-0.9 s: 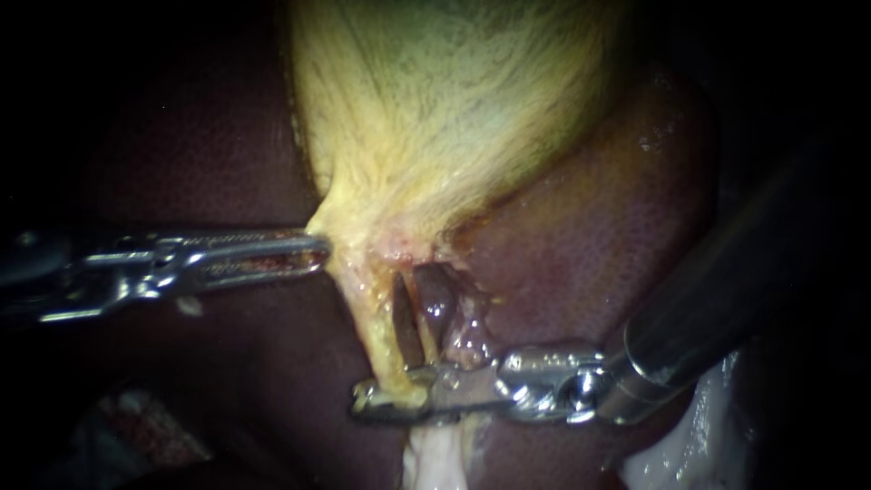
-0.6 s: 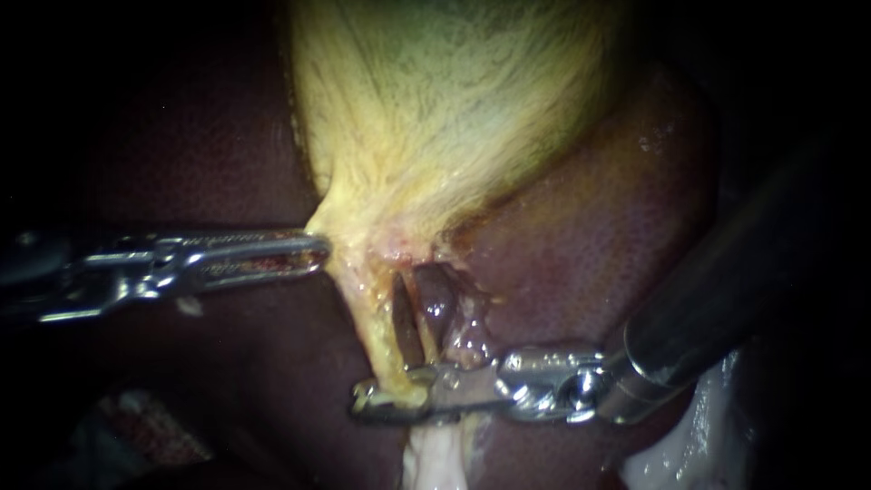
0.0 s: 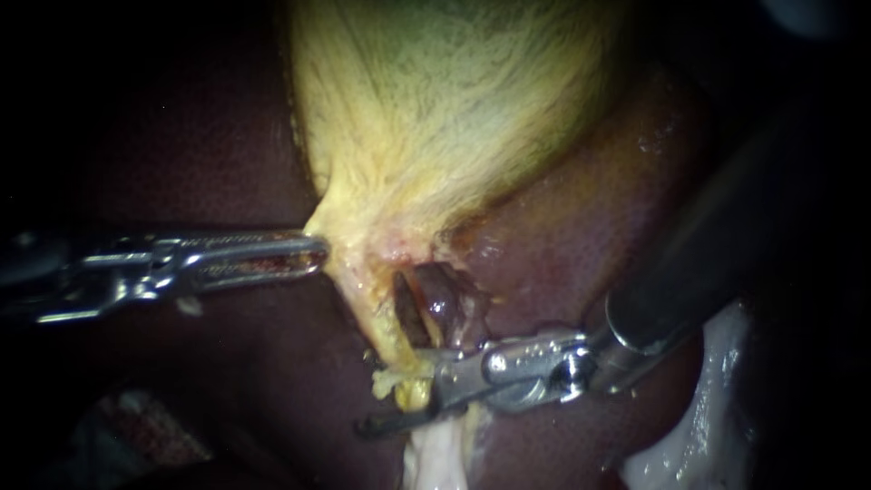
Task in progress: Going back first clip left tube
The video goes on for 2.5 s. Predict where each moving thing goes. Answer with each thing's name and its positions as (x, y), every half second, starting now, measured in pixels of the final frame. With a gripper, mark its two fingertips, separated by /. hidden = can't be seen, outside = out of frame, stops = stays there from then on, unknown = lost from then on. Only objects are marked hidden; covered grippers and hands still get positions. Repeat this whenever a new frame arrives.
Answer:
yellow cystic duct tube: (388, 340) (389, 338) (388, 339) (390, 340) (404, 342) (414, 343)
left gripper: (328, 245)/(325, 261) (325, 245)/(324, 261) (324, 246)/(323, 263) (328, 249)/(327, 265) (366, 251)/(364, 266) (393, 252)/(391, 267)
right gripper: (367, 357)/(357, 429) (396, 336)/(372, 418) (456, 305)/(445, 388) (515, 289)/(514, 377) (531, 287)/(533, 376) (533, 287)/(536, 377)

